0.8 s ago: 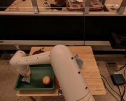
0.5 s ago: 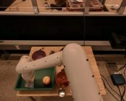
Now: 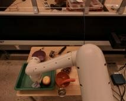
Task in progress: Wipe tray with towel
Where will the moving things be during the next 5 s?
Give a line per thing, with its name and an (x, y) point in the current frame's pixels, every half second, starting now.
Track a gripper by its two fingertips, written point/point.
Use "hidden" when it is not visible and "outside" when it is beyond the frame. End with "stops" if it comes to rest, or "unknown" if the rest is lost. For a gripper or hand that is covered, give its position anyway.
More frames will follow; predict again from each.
small gray towel: (36, 85) (38, 77) (34, 74) (27, 77) (30, 83) (34, 80) (35, 75) (32, 78) (30, 83) (34, 80) (36, 75)
robot's right gripper: (36, 83)/(36, 83) (38, 74)/(37, 74) (35, 71)/(34, 71) (26, 74)/(26, 74) (28, 82)/(28, 82) (35, 78)/(35, 78) (36, 71)/(35, 71) (29, 73)/(28, 73) (29, 80)/(28, 80) (37, 78)/(37, 78) (37, 72)/(37, 72)

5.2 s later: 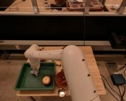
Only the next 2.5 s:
small gray towel: (35, 73) (28, 75) (29, 85) (30, 81) (31, 77) (32, 73)
robot's right gripper: (35, 70)/(34, 70) (28, 72)/(27, 72) (29, 82)/(28, 82) (35, 82)/(34, 82) (38, 73)/(37, 72) (30, 71)/(30, 71)

